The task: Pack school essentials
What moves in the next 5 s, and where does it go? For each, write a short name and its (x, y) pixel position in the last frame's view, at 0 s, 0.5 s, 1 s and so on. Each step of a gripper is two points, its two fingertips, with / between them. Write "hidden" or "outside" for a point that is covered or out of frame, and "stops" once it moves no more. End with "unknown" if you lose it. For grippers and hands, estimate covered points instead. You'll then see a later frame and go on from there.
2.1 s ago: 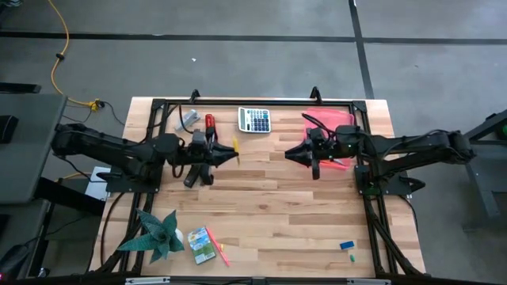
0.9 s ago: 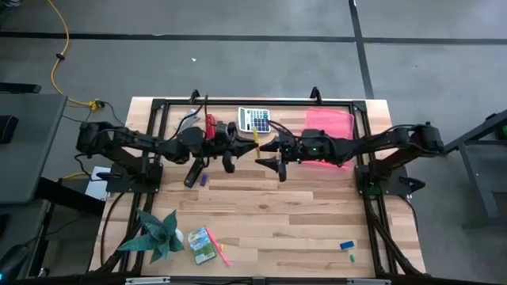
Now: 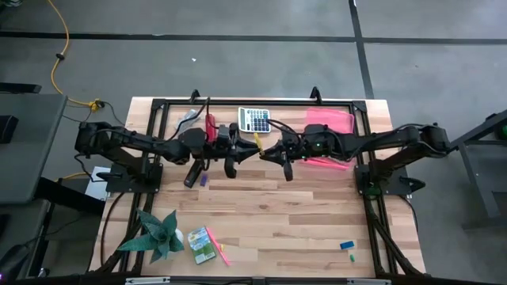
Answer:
yellow pen: (259, 146) (288, 137) (297, 140) (300, 143) (309, 146) (317, 145) (321, 145) (322, 149) stops
robot's left gripper: (260, 145)/(260, 148) (249, 135)/(248, 144) (248, 139)/(247, 144) (237, 142)/(237, 142) (231, 136)/(231, 136) (233, 136)/(233, 136) (232, 132)/(232, 132) (234, 133)/(234, 133) (239, 132)/(239, 132) stops
robot's right gripper: (260, 158)/(260, 157) (290, 145)/(290, 145) (297, 149)/(297, 149) (301, 152)/(301, 152) (313, 158)/(313, 157) (320, 155)/(320, 155) (324, 157)/(324, 157) (327, 163)/(327, 163) stops

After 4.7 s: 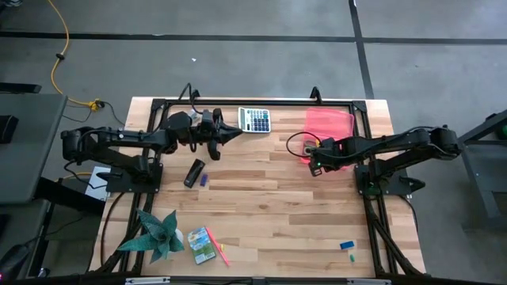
yellow pen: (322, 150) (325, 150) hidden hidden hidden hidden (333, 151) stops
robot's left gripper: (243, 132)/(243, 132) (243, 134)/(243, 134) (243, 132)/(243, 132) (243, 130)/(243, 130) (243, 128)/(243, 128) (242, 132)/(242, 132) (243, 148)/(243, 148) (246, 148)/(246, 148) (246, 147)/(246, 148) (245, 146)/(245, 149) (245, 144)/(245, 145)
robot's right gripper: (326, 164)/(326, 164) (327, 161)/(327, 161) (327, 160)/(327, 160) (334, 157)/(334, 157) (336, 161)/(337, 160) (321, 152)/(329, 146) (288, 147)/(291, 138) (287, 155)/(288, 144) (287, 158)/(287, 147) (317, 216)/(316, 205) (344, 248)/(344, 236)

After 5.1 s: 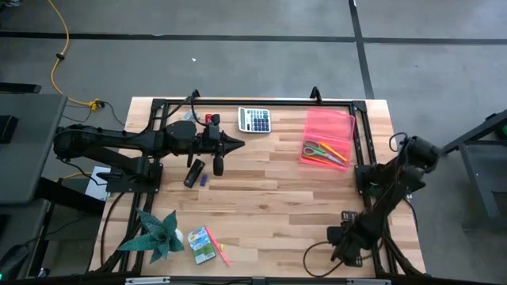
blue eraser: hidden hidden hidden hidden hidden (260, 153) (265, 147) hidden hidden (331, 152) hidden
robot's left gripper: (245, 144)/(245, 144) (244, 141)/(244, 141) (244, 138)/(244, 138) (239, 144)/(239, 144) (236, 155)/(236, 155) (238, 151)/(238, 151) (238, 151)/(238, 151) (238, 152)/(238, 152) (238, 151)/(238, 151) (237, 152)/(237, 152) (237, 156)/(237, 156)
robot's right gripper: (347, 249)/(346, 237) (347, 251)/(346, 240) (346, 241)/(346, 240) (306, 203)/(307, 202) (264, 162)/(264, 161) (258, 158)/(258, 156) (267, 148)/(268, 147) (330, 146)/(331, 145) (331, 154)/(333, 152) (318, 151)/(323, 144) (298, 155)/(298, 146)

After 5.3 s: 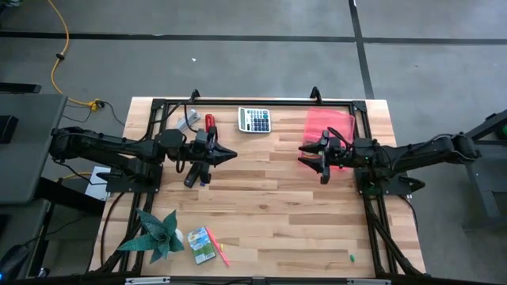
pink pen: (217, 246) (217, 246) (217, 246) (217, 246) (217, 246) hidden hidden hidden hidden hidden (252, 162)
robot's left gripper: (237, 155)/(237, 155) (237, 155)/(237, 155) (237, 156)/(237, 157) (238, 151)/(237, 164) (230, 209)/(223, 222) (234, 260)/(224, 271) (228, 258)/(221, 267) (225, 257)/(222, 260) (229, 257)/(229, 258) (246, 233)/(246, 233) (258, 156)/(258, 156)

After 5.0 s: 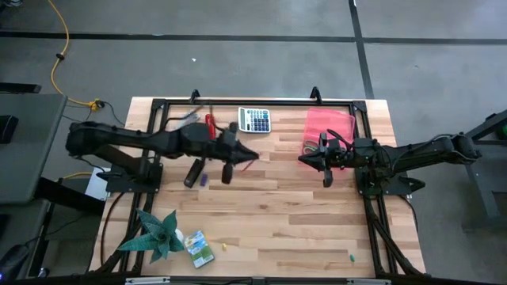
pink pen: (252, 162) (250, 151) (258, 151) (269, 154) (275, 156) (281, 154) (296, 149) (312, 149) (328, 150) (330, 158) (326, 159)
robot's left gripper: (258, 156)/(258, 156) (250, 140)/(250, 140) (252, 139)/(252, 139) (276, 148)/(276, 148) (277, 146)/(277, 146) (277, 147)/(277, 150) (247, 143)/(246, 151) (224, 136)/(224, 144) stops
robot's right gripper: (298, 158)/(298, 158) (298, 157)/(298, 157) (296, 156)/(296, 156) (275, 162)/(276, 152) (272, 162)/(273, 159) (274, 162)/(274, 162) (300, 147)/(300, 147) (305, 146)/(305, 146) (329, 145)/(329, 145) (333, 155)/(333, 155) (329, 158)/(329, 157)

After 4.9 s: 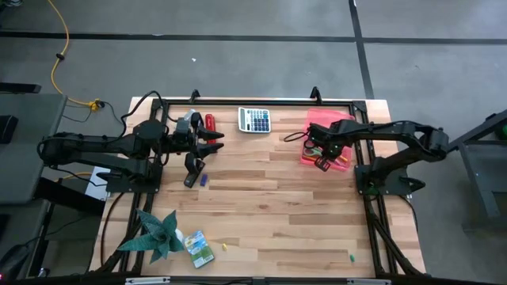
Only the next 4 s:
robot's right gripper: (329, 157)/(329, 157) (328, 160)/(331, 155) (293, 146)/(296, 140) (293, 156)/(294, 146) (293, 156)/(294, 146) (293, 156)/(294, 146) (293, 157)/(294, 146) (311, 204)/(313, 196) (343, 250)/(352, 246)

